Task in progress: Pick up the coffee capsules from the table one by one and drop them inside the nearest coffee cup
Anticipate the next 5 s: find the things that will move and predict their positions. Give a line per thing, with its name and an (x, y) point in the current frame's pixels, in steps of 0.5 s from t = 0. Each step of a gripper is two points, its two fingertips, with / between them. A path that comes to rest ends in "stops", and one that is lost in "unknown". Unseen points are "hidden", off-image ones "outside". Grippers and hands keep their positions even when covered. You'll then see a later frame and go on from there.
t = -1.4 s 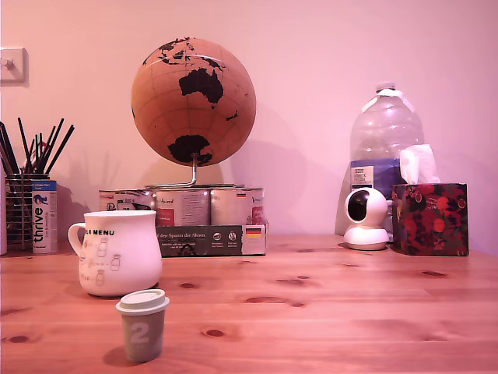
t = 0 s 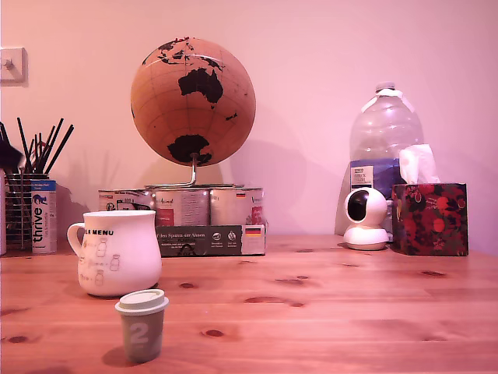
small green lidded coffee capsule: (142, 326) (142, 326) (142, 326) (142, 326) (142, 326) (142, 326) (142, 326) (142, 326) (142, 326) (142, 326) (151, 318)
gripper: (8, 163)/(8, 163) (32, 202)/(39, 197) (59, 242)/(71, 239) (64, 257)/(81, 258) (79, 305)/(96, 313) (84, 321)/(102, 333) (101, 333)/(121, 345) (118, 333)/(139, 345) (138, 335)/(160, 347) (147, 344)/(162, 354) (154, 337)/(165, 345)

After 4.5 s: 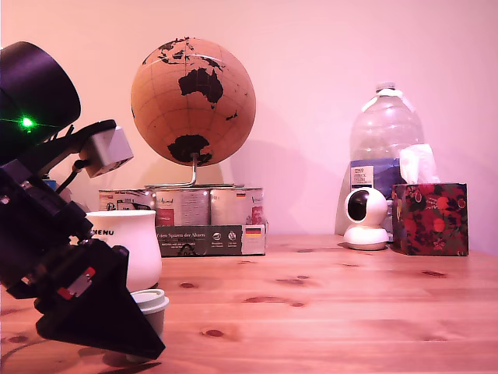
small green lidded coffee capsule: (142, 326) (151, 318) (146, 254) (101, 207) (84, 184) (87, 176) (108, 190) (108, 198) (108, 205) hidden hidden
gripper: (147, 344)/(162, 354) (154, 337)/(165, 345) (156, 278)/(169, 279) (98, 225)/(113, 223) (69, 196)/(85, 194) (90, 184)/(105, 181) (112, 199)/(128, 196) (108, 222)/(124, 220) (107, 221)/(123, 220) (108, 208)/(138, 206) (127, 191)/(131, 190)

